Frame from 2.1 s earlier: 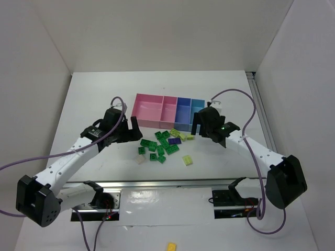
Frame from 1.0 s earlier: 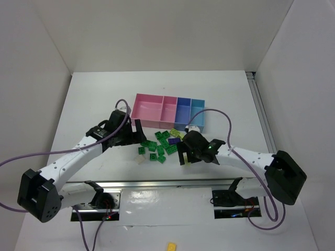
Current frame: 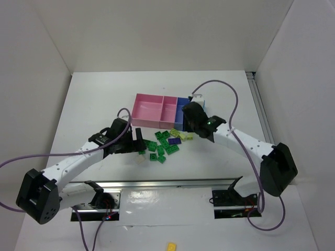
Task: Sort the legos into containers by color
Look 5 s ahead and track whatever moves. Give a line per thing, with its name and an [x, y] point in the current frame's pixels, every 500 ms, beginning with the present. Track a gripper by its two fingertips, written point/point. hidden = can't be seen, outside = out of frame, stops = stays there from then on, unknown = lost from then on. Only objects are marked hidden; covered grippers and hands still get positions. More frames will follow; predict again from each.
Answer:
robot's right gripper: [185, 126]/[191, 125] [178, 111]/[193, 110] [190, 136]/[202, 136] [188, 140]/[200, 141] [188, 137]/[196, 137] [190, 127]/[196, 127] [178, 110]/[191, 111] [181, 138]/[194, 137] [180, 136]/[190, 135] [183, 134]/[188, 134] [182, 132]/[187, 132]

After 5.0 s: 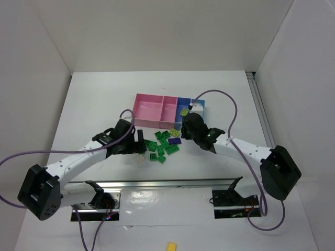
lime green brick: [184, 112] hidden hidden [185, 109] [186, 108] [185, 106] [185, 105] [185, 105] hidden hidden [185, 103]
lime green brick: [175, 132] [175, 132] [175, 132] hidden hidden hidden hidden hidden [182, 114] stops
robot's right gripper: [182, 130]/[187, 130] [180, 112]/[184, 112] [176, 119]/[188, 118] [176, 138]/[186, 136] [173, 133]/[185, 131] [171, 131]/[183, 129] [171, 130]/[179, 128] [173, 128]/[179, 127] [179, 98]/[185, 99] [176, 118]/[189, 117] [169, 146]/[182, 142]

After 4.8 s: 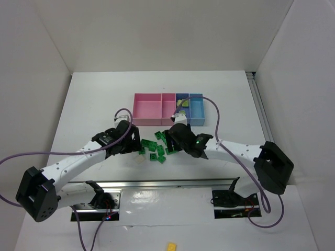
robot's left gripper: [123, 149]/[139, 147] [125, 151]/[141, 148] [126, 151]/[142, 149] [126, 152]/[142, 150] [127, 153]/[143, 151] [127, 152]/[143, 150] [127, 152]/[143, 150] [126, 153]/[142, 150] [127, 160]/[143, 158] [132, 159]/[148, 160] [137, 161]/[149, 161]
robot's right gripper: [169, 144]/[182, 140] [171, 145]/[183, 141] [169, 142]/[181, 138] [172, 139]/[183, 135] [176, 138]/[181, 136] [181, 122]/[186, 120] [194, 109]/[203, 109] [186, 111]/[199, 111] [185, 121]/[199, 121] [186, 123]/[200, 123] [185, 125]/[200, 125]

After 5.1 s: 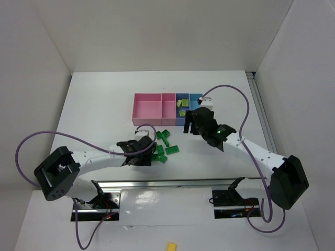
cream white brick: hidden hidden hidden hidden [150, 154] hidden [150, 110] [148, 115] stops
robot's left gripper: [136, 161]/[148, 161] [137, 157]/[151, 159] [141, 159]/[153, 160] [143, 160]/[150, 161] [137, 144]/[141, 144] [143, 109]/[146, 109] [146, 108]/[149, 108] [141, 108]/[155, 107] [126, 120]/[142, 118] [121, 128]/[138, 125] [121, 130]/[137, 127]
robot's right gripper: [185, 125]/[200, 126] [185, 126]/[200, 126] [186, 127]/[200, 127] [186, 127]/[200, 127] [187, 127]/[200, 127] [187, 129]/[201, 129] [186, 130]/[200, 130] [185, 133]/[198, 133] [173, 140]/[186, 137] [164, 141]/[176, 138] [164, 142]/[172, 140]

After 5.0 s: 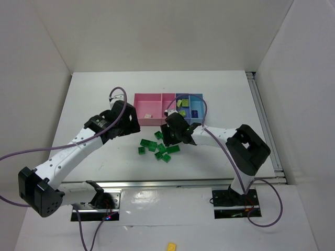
rectangular green brick: hidden [166, 139] hidden hidden hidden hidden hidden hidden [169, 114] stops
robot's left gripper: [121, 130]/[137, 127] [120, 132]/[136, 129] [119, 134]/[135, 131] [118, 139]/[134, 136] [119, 147]/[135, 144] [120, 147]/[136, 144] [123, 146]/[138, 143] [128, 140]/[145, 138] [126, 141]/[143, 139] [125, 143]/[142, 140] [124, 147]/[141, 144]
robot's right gripper: [164, 142]/[172, 140] [166, 142]/[167, 142] [168, 128]/[169, 127] [167, 110]/[168, 109] [166, 107]/[168, 107] [168, 110]/[169, 109] [168, 106]/[170, 106] [167, 107]/[169, 107] [165, 107]/[172, 106] [163, 105]/[174, 104] [174, 120]/[187, 120]

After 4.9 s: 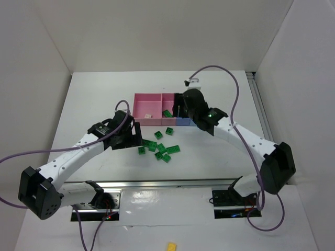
square green brick: [169, 131] [169, 131] hidden hidden hidden hidden hidden hidden [170, 115] hidden [170, 115]
robot's right gripper: [173, 109]/[186, 108] [170, 139]/[185, 140] [166, 137]/[180, 139] [163, 130]/[174, 132] [164, 133]/[170, 134] [166, 106]/[172, 107] [164, 108]/[176, 108] [156, 139]/[170, 135] [152, 136]/[162, 132] [158, 127]/[164, 126] [170, 103]/[175, 103]

